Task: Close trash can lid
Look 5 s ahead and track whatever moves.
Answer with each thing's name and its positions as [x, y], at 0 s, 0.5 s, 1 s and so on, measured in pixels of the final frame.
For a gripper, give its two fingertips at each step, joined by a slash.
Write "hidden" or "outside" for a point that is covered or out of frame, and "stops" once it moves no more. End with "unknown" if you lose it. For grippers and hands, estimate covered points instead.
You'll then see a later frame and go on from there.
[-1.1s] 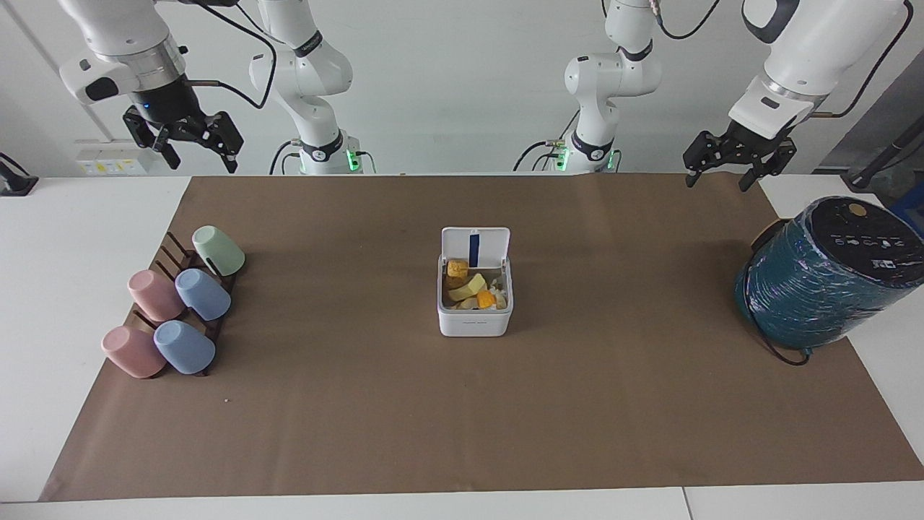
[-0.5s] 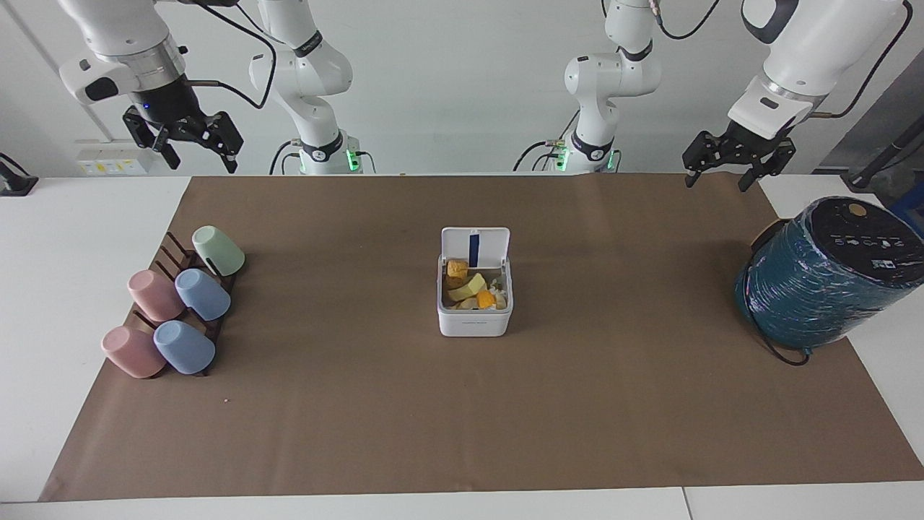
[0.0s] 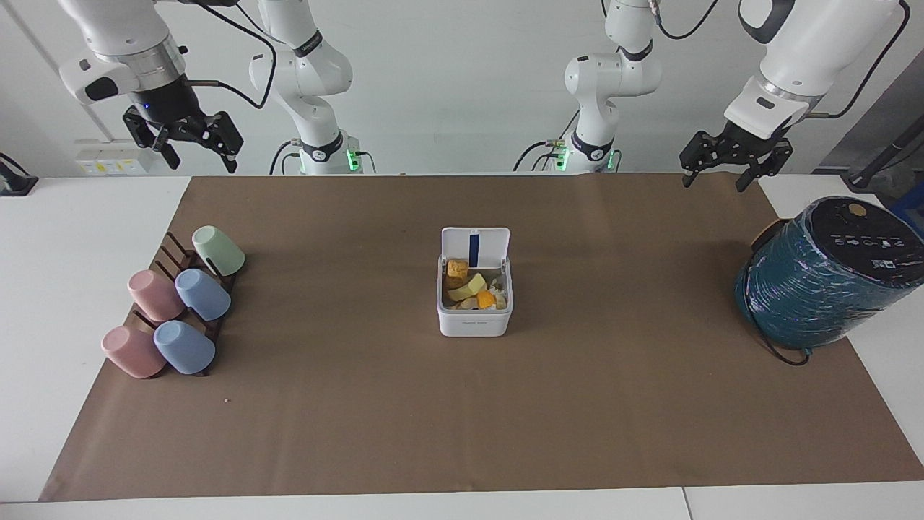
white trash can lid: [475, 247] [475, 247] [475, 247] [475, 247] [475, 251] [475, 259] [475, 272] [475, 282] stops
robot's left gripper: [690, 183]/[740, 187] [638, 196]/[678, 203] [581, 207]/[587, 208] [513, 211]/[514, 211] [481, 236]/[482, 236] [478, 253]/[479, 254] [479, 275]/[479, 275] [473, 292]/[474, 292] [474, 290]/[475, 290] [500, 265]/[505, 266] [588, 243]/[617, 247]

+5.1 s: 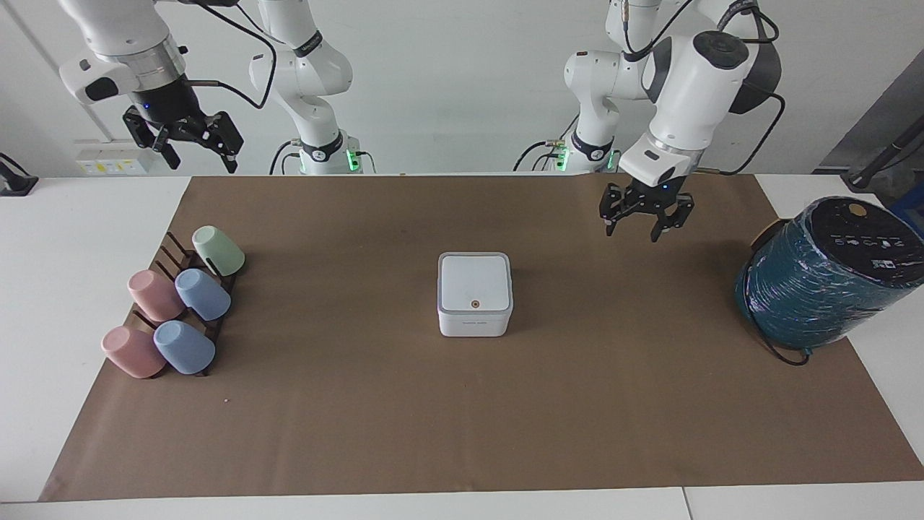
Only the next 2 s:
robot's left gripper: [610, 235]/[648, 240] [659, 216]/[707, 219] [700, 185]/[750, 187] [703, 175]/[754, 179] [693, 172]/[744, 176]

